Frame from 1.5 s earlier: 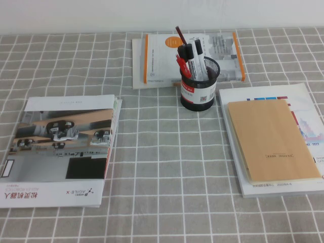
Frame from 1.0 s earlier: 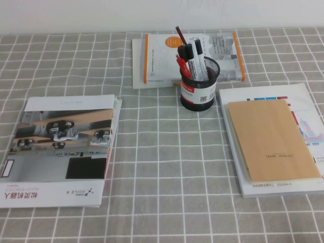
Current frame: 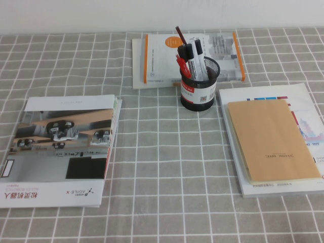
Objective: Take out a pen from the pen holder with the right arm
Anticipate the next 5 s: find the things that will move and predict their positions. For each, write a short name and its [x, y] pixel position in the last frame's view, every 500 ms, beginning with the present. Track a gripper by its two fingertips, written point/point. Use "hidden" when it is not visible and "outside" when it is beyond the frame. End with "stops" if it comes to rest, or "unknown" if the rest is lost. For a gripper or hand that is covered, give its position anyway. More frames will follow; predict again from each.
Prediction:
black robot gripper: outside outside outside outside outside [259, 120]/[250, 102] [221, 108]/[216, 87] [189, 91]/[187, 68] [179, 76]/[178, 54] [169, 61]/[169, 40] [167, 56]/[168, 37]

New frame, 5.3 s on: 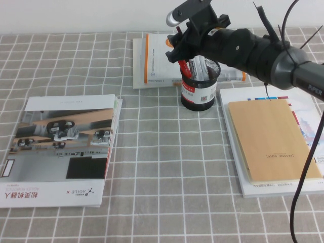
dark red pencil: [191, 64] [191, 64] [191, 64] [191, 64] [191, 63] [190, 62] [190, 42] [222, 32] [243, 82] [234, 145] [227, 164]
black robot gripper: [170, 57]/[170, 38] [170, 57]/[170, 38] [169, 57]/[169, 38] [173, 48]/[171, 39] [173, 43]/[171, 34] [174, 37]/[172, 30] [175, 10]/[172, 4] outside [229, 67]/[232, 62] [219, 98]/[223, 94] [215, 122]/[219, 118]

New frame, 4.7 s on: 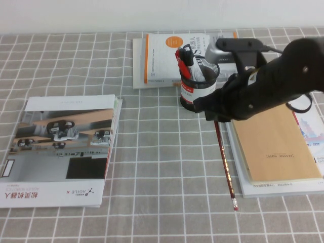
dark red pencil: [225, 164] [228, 165] [231, 166] [231, 167] [225, 167] [218, 168] stops
black robot gripper: [213, 119]/[217, 115] [216, 124]/[221, 120] [220, 128]/[224, 125] [221, 131]/[226, 128] [219, 131]/[222, 124] [220, 129]/[217, 117] outside outside outside outside outside

